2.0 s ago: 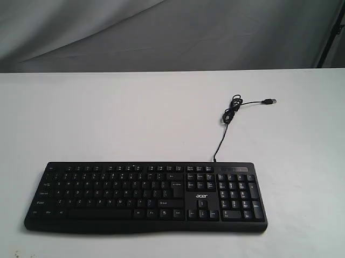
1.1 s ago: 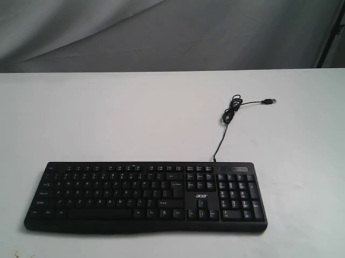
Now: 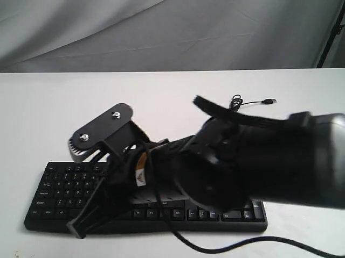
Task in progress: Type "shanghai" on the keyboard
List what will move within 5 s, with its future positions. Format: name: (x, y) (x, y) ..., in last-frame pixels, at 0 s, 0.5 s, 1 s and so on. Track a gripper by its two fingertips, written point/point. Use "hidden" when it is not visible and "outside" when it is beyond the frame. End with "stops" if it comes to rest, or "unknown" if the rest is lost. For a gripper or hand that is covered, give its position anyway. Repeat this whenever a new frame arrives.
robot's right gripper: (102, 186)/(102, 186) (54, 175)/(54, 175) (62, 186)/(62, 186) (63, 188)/(63, 188) (65, 191)/(65, 191) (69, 181)/(69, 181) (103, 187)/(103, 187) (105, 191)/(105, 191) (83, 181)/(83, 181) (48, 186)/(48, 186) (51, 190)/(51, 190)

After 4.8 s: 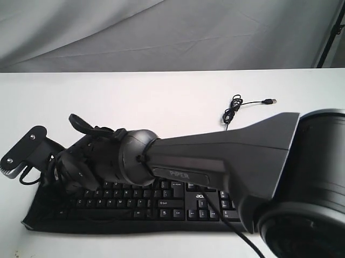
robot's right gripper: (50, 188)/(50, 188) (54, 194)/(54, 194) (62, 184)/(62, 184) (105, 195)/(105, 195) (107, 201)/(107, 201) (93, 184)/(93, 184) (94, 188)/(94, 188) (95, 191)/(95, 191) (98, 188)/(98, 188) (103, 186)/(103, 186) (105, 191)/(105, 191)

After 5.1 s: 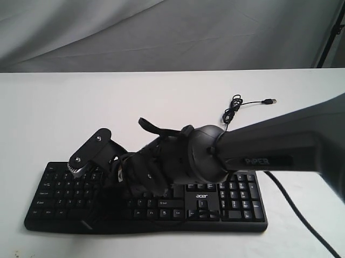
robot's right gripper: (105, 191)/(105, 191) (60, 180)/(60, 180) (51, 189)/(51, 189) (47, 183)/(47, 183) (110, 182)/(110, 182) (124, 178)/(124, 178) (126, 181)/(126, 181) (126, 178)/(126, 178) (135, 150)/(135, 150) (219, 204)/(219, 204) (288, 188)/(288, 188)

